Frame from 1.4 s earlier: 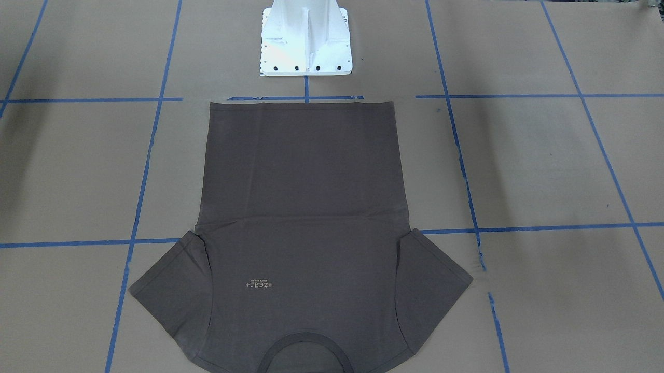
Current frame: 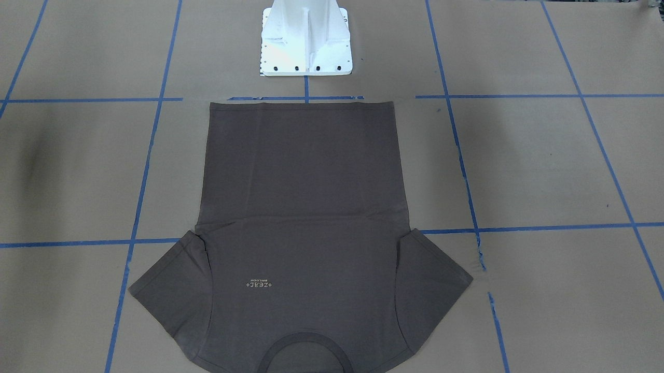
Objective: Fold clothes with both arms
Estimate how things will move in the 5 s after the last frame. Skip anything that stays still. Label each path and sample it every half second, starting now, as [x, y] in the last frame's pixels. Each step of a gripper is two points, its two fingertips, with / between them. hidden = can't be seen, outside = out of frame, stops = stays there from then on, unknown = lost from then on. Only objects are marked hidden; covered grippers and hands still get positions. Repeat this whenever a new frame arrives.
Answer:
robot's right gripper: outside [56, 236]/[9, 248] [129, 273]/[84, 280] [151, 277]/[111, 282] [152, 278]/[114, 282] [152, 281]/[115, 285] [152, 284]/[119, 287] [144, 288]/[136, 289] [142, 289]/[142, 289] [151, 286]/[126, 288] [156, 283]/[115, 286]

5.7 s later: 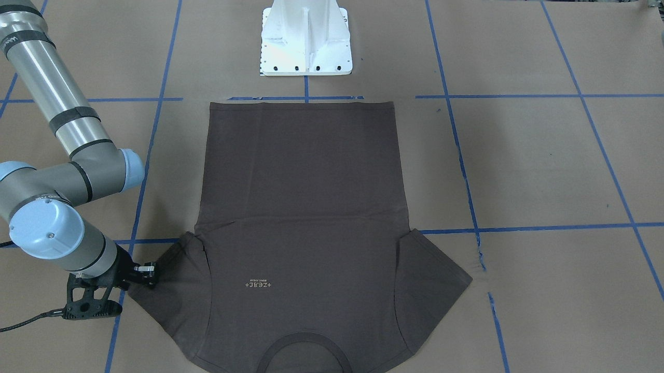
robot's left gripper: outside outside outside outside outside outside/[663, 186] [567, 225]/[524, 218] [501, 264]/[463, 264] [475, 277]/[437, 278] [479, 278]/[443, 279] [481, 278]/[447, 279]
robot's right gripper: [154, 284]/[127, 286] [157, 286]/[144, 288] [170, 290]/[169, 290] [220, 289]/[219, 289] [265, 284]/[258, 286] [278, 272]/[242, 280] [234, 231]/[189, 233] [207, 213]/[161, 215] stops

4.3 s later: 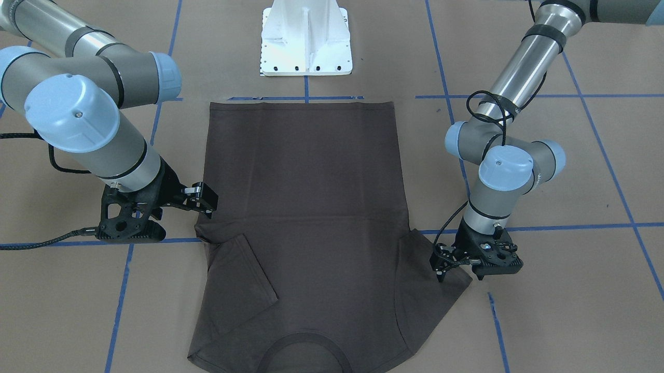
robot's left gripper: [476, 278]/[440, 279] [481, 277]/[446, 279] [479, 278]/[448, 279] [471, 280]/[454, 281] [459, 280]/[458, 280] [429, 272]/[428, 272] [385, 271]/[384, 271] [370, 275]/[369, 276] [364, 277]/[363, 277] [369, 275]/[349, 278] [382, 252]/[343, 255]
robot's right gripper: [209, 214]/[163, 216] [210, 214]/[165, 215] [209, 215]/[164, 216] [208, 216]/[163, 217] [206, 217]/[161, 218] [207, 217]/[162, 218] [207, 217]/[161, 218] [208, 217]/[162, 218] [208, 217]/[163, 218] [208, 217]/[163, 218] [209, 196]/[167, 197]

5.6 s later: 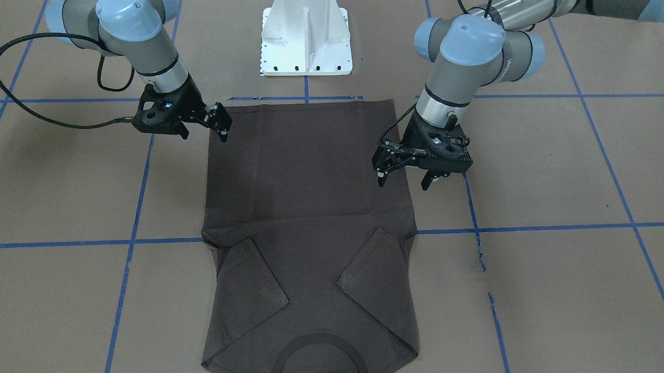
robot's left gripper: [421, 189]/[381, 186] [422, 181]/[382, 177] [421, 181]/[381, 177] [422, 182]/[382, 178] [423, 182]/[383, 178] [424, 183]/[384, 180] [422, 162]/[386, 161] [411, 121]/[382, 128] [400, 106]/[374, 114] [398, 105]/[375, 112] [395, 106]/[379, 111]
robot's right gripper: [224, 140]/[189, 137] [225, 119]/[193, 117] [227, 115]/[196, 112] [229, 114]/[199, 111] [225, 112]/[208, 110] [217, 110]/[216, 110] [222, 103]/[221, 103] stops

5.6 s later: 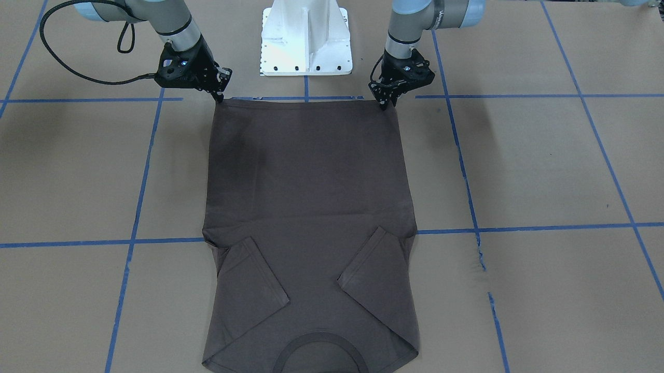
dark brown T-shirt: [309, 240] [311, 236] [310, 221] [305, 187] [307, 169] [309, 172] [311, 192] [313, 211] [313, 216] [312, 221] [312, 222]
robot's left gripper: [391, 107]/[382, 110] [386, 103]/[385, 103] [382, 88]/[380, 88] [378, 39]/[377, 39] [378, 26]/[377, 26] [391, 58]/[390, 58] [398, 107]/[397, 107] [415, 151]/[413, 151] [434, 196]/[432, 197] [429, 223]/[428, 223] [424, 233]/[423, 233]
robot's right gripper: [221, 101]/[220, 101] [220, 100]/[219, 100] [214, 87]/[213, 87] [205, 49]/[204, 49] [204, 48]/[203, 48] [207, 83]/[206, 83] [211, 134]/[210, 134] [210, 170]/[209, 171] [205, 219]/[204, 219] [206, 246]/[205, 245] [203, 254]/[202, 254]

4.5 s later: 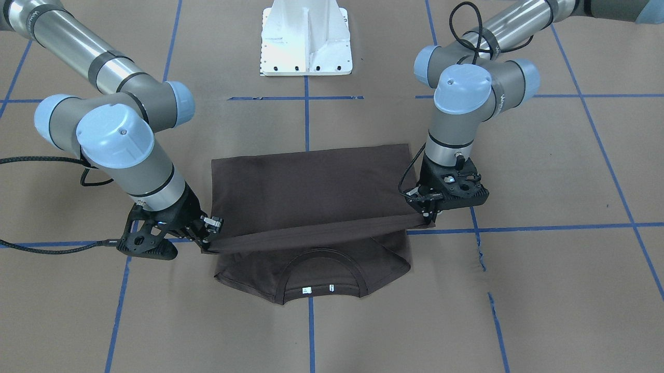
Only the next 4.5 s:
robot's left gripper: [430, 221]/[429, 222] [424, 232]/[423, 232] [424, 239]/[423, 239] [424, 239]/[421, 240] [432, 237]/[402, 240] [438, 234]/[399, 237] stops
robot's right gripper: [208, 244]/[207, 244] [202, 254]/[201, 254] [208, 258]/[207, 258] [211, 260]/[210, 260] [223, 248]/[196, 247] [216, 194]/[179, 195] [224, 167]/[190, 170] [231, 171]/[200, 173] [229, 175]/[212, 176] [220, 175]/[220, 175]

